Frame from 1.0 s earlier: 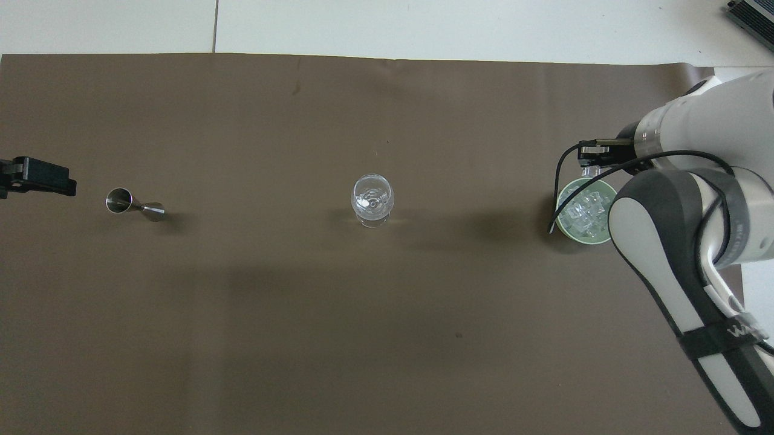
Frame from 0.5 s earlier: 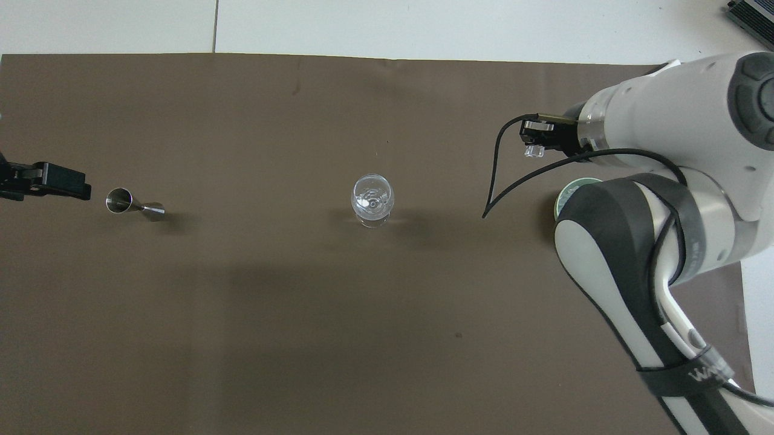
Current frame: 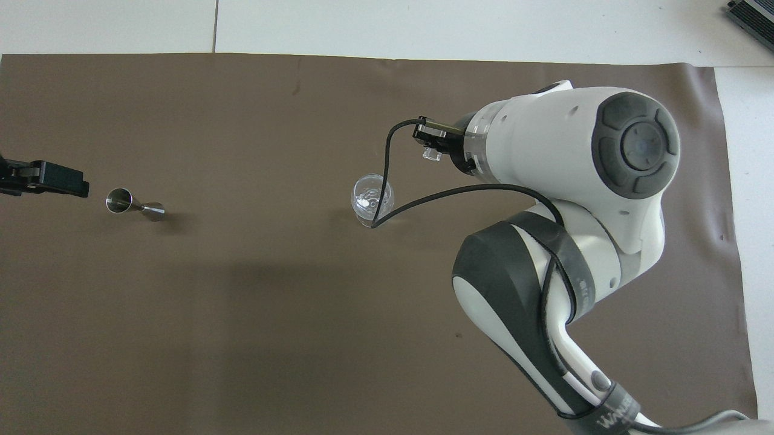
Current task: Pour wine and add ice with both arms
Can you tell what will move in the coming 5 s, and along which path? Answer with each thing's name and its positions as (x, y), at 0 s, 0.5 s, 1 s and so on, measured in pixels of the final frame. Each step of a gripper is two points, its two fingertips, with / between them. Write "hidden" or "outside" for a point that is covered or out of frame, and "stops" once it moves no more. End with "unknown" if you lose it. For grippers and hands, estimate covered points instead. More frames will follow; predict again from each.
clear ice cube: (431, 155) (381, 167) (366, 186) (365, 194) (367, 198) (372, 197) stops
robot's left gripper: (82, 189)/(19, 188) (81, 189)/(18, 188) (89, 190)/(26, 188) (92, 194)/(30, 192) (93, 198)/(31, 196) (93, 198)/(31, 196) (93, 198)/(31, 196) (95, 198)/(33, 195) (96, 198)/(34, 195) (87, 194)/(23, 191) (65, 198)/outside
robot's right gripper: (442, 144)/(430, 139) (392, 153)/(379, 149) (383, 170)/(371, 168) (380, 180)/(368, 177) (380, 182)/(365, 179) (408, 174)/(356, 164) (486, 140)/(434, 125) (588, 143)/(531, 122) (682, 161)/(619, 140) (743, 184)/(678, 168) (740, 205)/(674, 192)

